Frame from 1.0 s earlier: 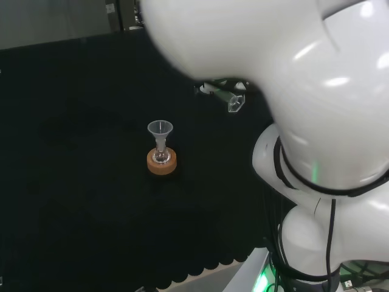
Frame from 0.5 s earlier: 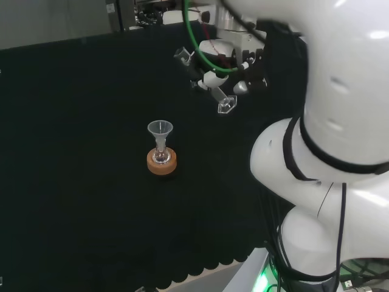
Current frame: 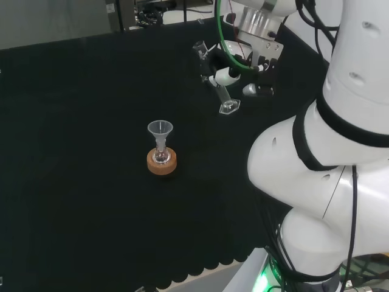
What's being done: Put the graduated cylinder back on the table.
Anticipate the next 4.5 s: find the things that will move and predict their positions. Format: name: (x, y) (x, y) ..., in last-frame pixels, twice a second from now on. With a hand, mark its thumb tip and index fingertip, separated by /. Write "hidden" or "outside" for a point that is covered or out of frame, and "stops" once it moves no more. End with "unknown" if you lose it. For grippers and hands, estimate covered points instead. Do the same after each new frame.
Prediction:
clear graduated cylinder: (215, 77) (208, 68) (205, 65) (202, 70) (199, 74) (199, 77) (199, 80) stops
five-fingered robot hand: (204, 79)/(202, 63) (198, 68)/(198, 55) (197, 64)/(197, 54) (193, 69)/(194, 59) (190, 74)/(191, 64) (190, 78)/(191, 68) (191, 81)/(191, 72) (192, 83)/(189, 72) (193, 82)/(189, 66) (195, 75)/(194, 53)

